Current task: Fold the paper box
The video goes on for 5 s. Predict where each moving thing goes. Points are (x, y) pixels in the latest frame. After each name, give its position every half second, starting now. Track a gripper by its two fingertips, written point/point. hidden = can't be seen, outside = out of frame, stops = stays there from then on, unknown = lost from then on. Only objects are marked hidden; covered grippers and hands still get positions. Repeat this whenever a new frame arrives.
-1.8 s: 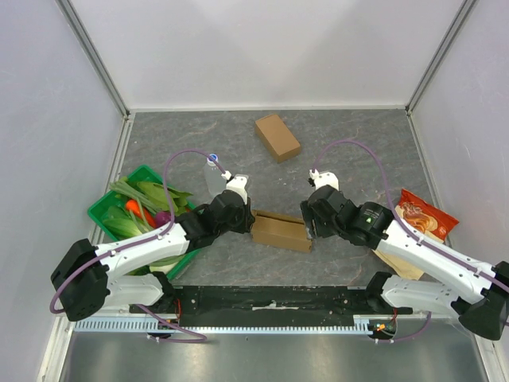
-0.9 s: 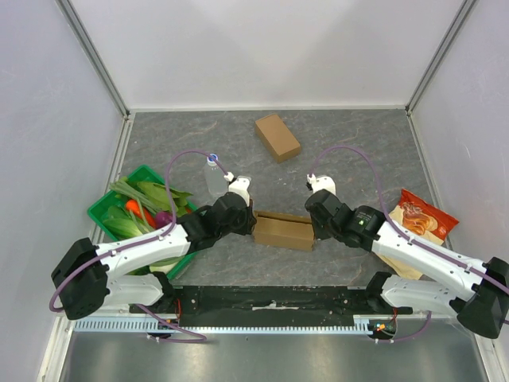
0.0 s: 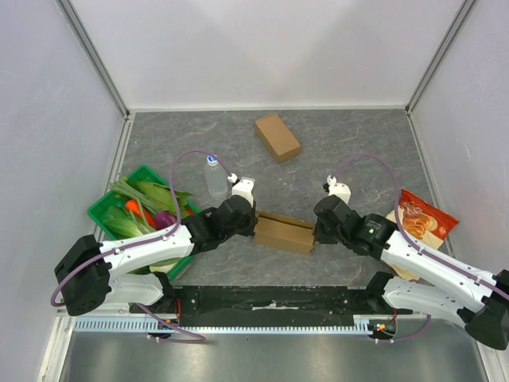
brown cardboard box: (285, 233) (285, 233) (284, 233) (281, 233) (279, 233) (277, 236) (272, 239) (270, 240) (270, 243) (272, 241) (274, 238)
robot's left gripper: (257, 221)/(257, 221) (257, 221)/(257, 221) (257, 222)/(257, 222) (246, 224)/(258, 227) (258, 203)/(260, 203) (259, 223)/(259, 223) (264, 207)/(267, 207) (277, 215)/(277, 215) (278, 230)/(278, 230) (280, 230)/(280, 230) (263, 206)/(263, 206)
robot's right gripper: (314, 233)/(314, 233) (316, 233)/(316, 233) (313, 237)/(313, 237) (311, 232)/(311, 232) (309, 231)/(309, 231) (307, 230)/(307, 230) (300, 234)/(315, 231) (292, 249)/(292, 249) (275, 255)/(275, 255) (274, 248)/(274, 248) (288, 246)/(288, 246)

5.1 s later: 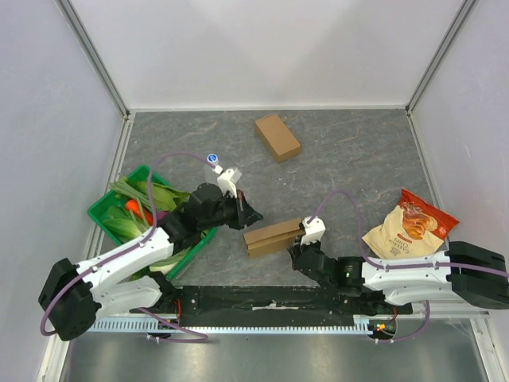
brown cardboard box: (274, 237) (273, 240) (274, 238) (275, 236) (272, 231) (270, 230) (272, 230) (272, 238) (273, 246) (272, 247) (276, 247)
robot's left gripper: (262, 217)/(262, 217) (258, 236)/(258, 236) (291, 214)/(291, 214) (299, 222)/(299, 222) (295, 222)/(296, 222) (266, 211)/(276, 214) (244, 225)/(257, 226) (246, 234)/(254, 235) (241, 240)/(254, 243) (229, 257)/(244, 258) (246, 252)/(250, 253)
robot's right gripper: (288, 246)/(288, 246) (284, 246)/(284, 246) (310, 234)/(310, 234) (298, 235)/(298, 235) (305, 235)/(305, 235) (299, 215)/(313, 212) (292, 220)/(300, 218) (293, 229)/(299, 227) (294, 243)/(300, 242) (295, 244)/(301, 243) (302, 249)/(306, 249)

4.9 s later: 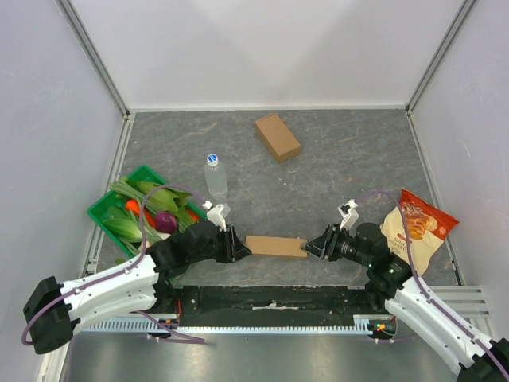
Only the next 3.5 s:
brown cardboard box: (276, 247) (279, 242) (284, 223) (289, 204) (283, 198) (270, 185) (257, 162) (253, 152)
robot's left gripper: (245, 253)/(250, 253) (237, 270)/(242, 270) (263, 238)/(274, 239) (257, 209)/(271, 211) (258, 199)/(275, 198) (250, 180)/(262, 176) (244, 158)/(257, 155) (237, 149)/(252, 146)
robot's right gripper: (301, 248)/(306, 248) (303, 268)/(307, 267) (298, 252)/(308, 252) (296, 217)/(312, 221) (294, 206)/(305, 214) (276, 195)/(282, 200) (259, 175)/(265, 180) (252, 163)/(261, 170)

